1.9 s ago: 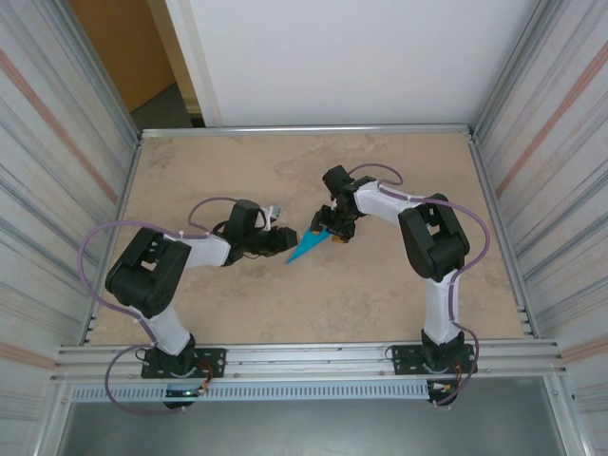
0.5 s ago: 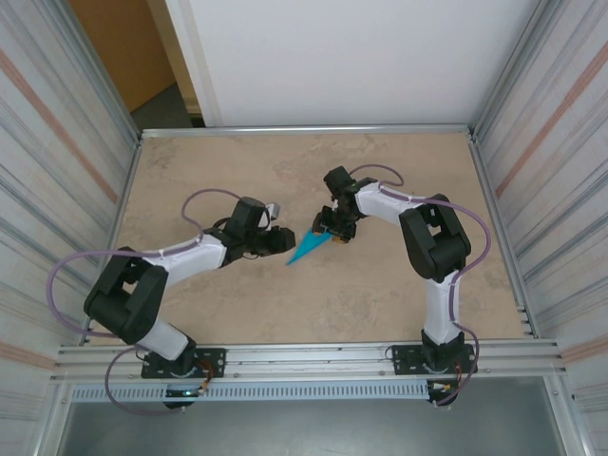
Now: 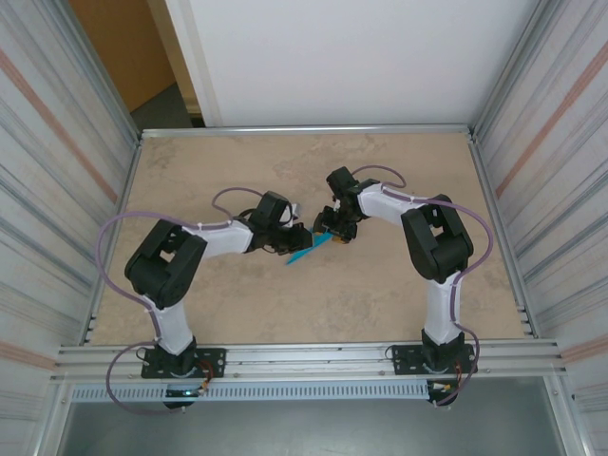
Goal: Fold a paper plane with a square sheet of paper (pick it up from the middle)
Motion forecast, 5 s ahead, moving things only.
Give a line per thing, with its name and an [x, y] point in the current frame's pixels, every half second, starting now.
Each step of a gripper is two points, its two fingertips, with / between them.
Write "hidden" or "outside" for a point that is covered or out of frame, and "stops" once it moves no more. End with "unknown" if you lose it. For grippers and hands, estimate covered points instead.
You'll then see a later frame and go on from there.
robot's left gripper: [311, 245]/[313, 245] [311, 248]/[312, 247] [311, 250]/[311, 249] [310, 250]/[310, 250] [311, 250]/[311, 250] [311, 250]/[311, 250] [311, 250]/[311, 250] [316, 239]/[317, 238] [316, 247]/[316, 247] [309, 253]/[310, 253] [293, 267]/[293, 267]
robot's right gripper: [319, 234]/[333, 240] [319, 234]/[333, 240] [320, 235]/[333, 240] [320, 232]/[334, 238] [321, 226]/[327, 228] [314, 234]/[316, 235] [322, 235]/[324, 236] stops

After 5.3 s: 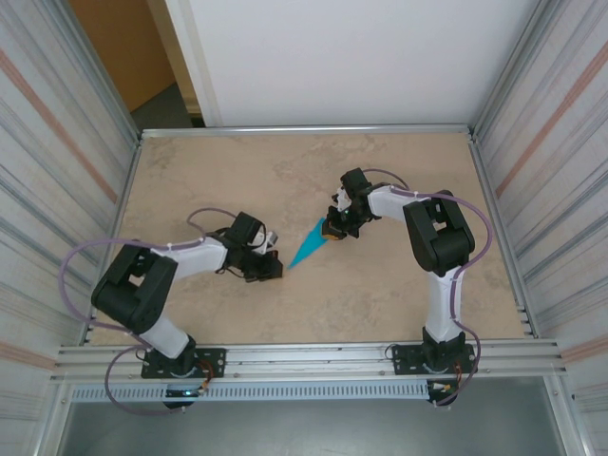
robot's left gripper: [283, 276]/[283, 276] [309, 246]/[309, 246] [307, 253]/[307, 253] [306, 253]/[306, 253] [306, 254]/[306, 254] [304, 234]/[311, 230] [238, 238]/[261, 225] [227, 245]/[253, 234] [229, 247]/[254, 236] stops
robot's right gripper: [324, 237]/[324, 237] [323, 237]/[323, 237] [322, 233]/[324, 234] [318, 239]/[319, 239] [348, 220]/[348, 220] [350, 204]/[361, 209] [312, 226]/[335, 231] [307, 228]/[330, 234] [316, 232]/[335, 239] [313, 230]/[335, 238] [316, 235]/[332, 241]

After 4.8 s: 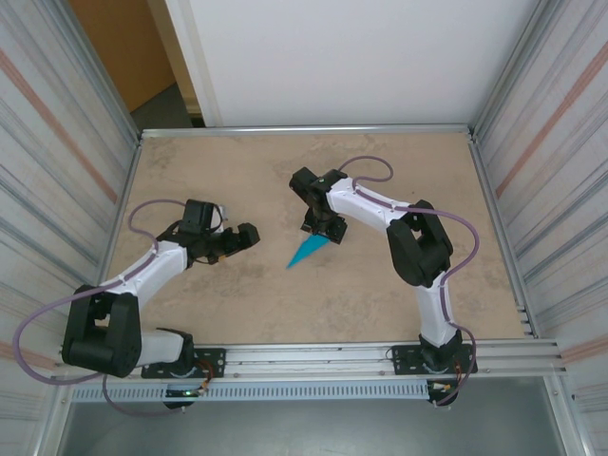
blue paper plane: [318, 237] [317, 238] [304, 233] [292, 233] [301, 241] stops
robot's left gripper: [232, 250]/[257, 239] [232, 250]/[257, 239] [228, 247]/[253, 234] [236, 239]/[255, 223] [279, 250]/[291, 242] [291, 241]/[295, 238] [287, 235]/[287, 235] [283, 243]/[285, 242] [280, 243]/[284, 241] [289, 240]/[298, 236] [292, 252]/[304, 247]
robot's right gripper: [315, 232]/[333, 239] [321, 242]/[331, 246] [324, 237]/[324, 237] [301, 230]/[301, 230] [314, 236]/[314, 236] [314, 236]/[314, 236] [321, 230]/[321, 230] [321, 236]/[322, 237] stops

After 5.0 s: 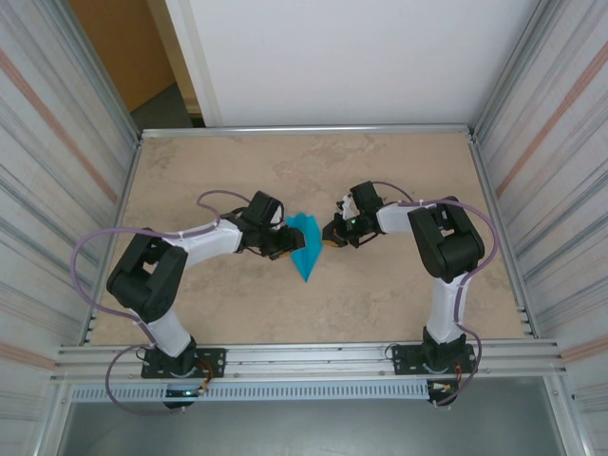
blue paper plane: [304, 243] [304, 243] [304, 244] [303, 248] [303, 250] [304, 250] [304, 249] [299, 241] [283, 219] [281, 212] [282, 211]
robot's left gripper: [292, 252]/[304, 247] [291, 246]/[305, 242] [298, 255]/[311, 252] [302, 260]/[315, 257] [302, 259]/[311, 257] [300, 261]/[306, 259] [303, 260]/[308, 259] [297, 253]/[299, 253] [279, 226]/[281, 226] [275, 221]/[280, 222] [273, 222]/[282, 222]
robot's right gripper: [320, 240]/[321, 240] [320, 240]/[321, 240] [320, 240]/[321, 240] [316, 237]/[317, 237] [313, 239]/[313, 239] [313, 239]/[313, 239] [312, 235]/[318, 239] [328, 221]/[338, 227] [333, 222]/[346, 229] stops

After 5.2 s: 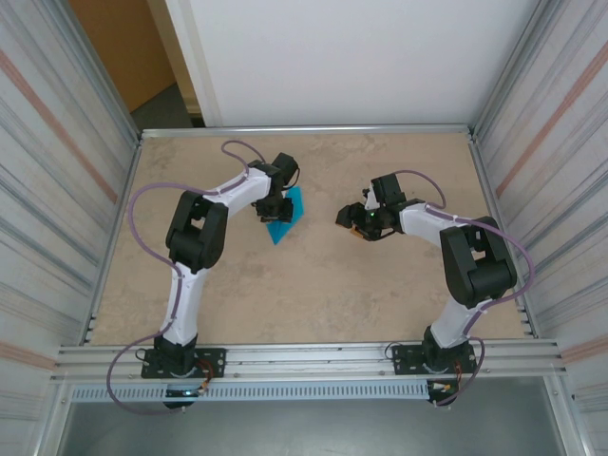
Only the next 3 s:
robot's left gripper: [273, 222]/[284, 222] [274, 219]/[286, 219] [239, 193]/[266, 188] [171, 230]/[203, 217] [165, 224]/[198, 217] [178, 214]/[210, 213] [188, 215]/[219, 216]
robot's right gripper: [338, 222]/[351, 230] [343, 219]/[356, 227] [382, 187]/[409, 196] [435, 203]/[468, 218] [423, 208]/[454, 217] [407, 212]/[438, 216] [405, 210]/[435, 214]

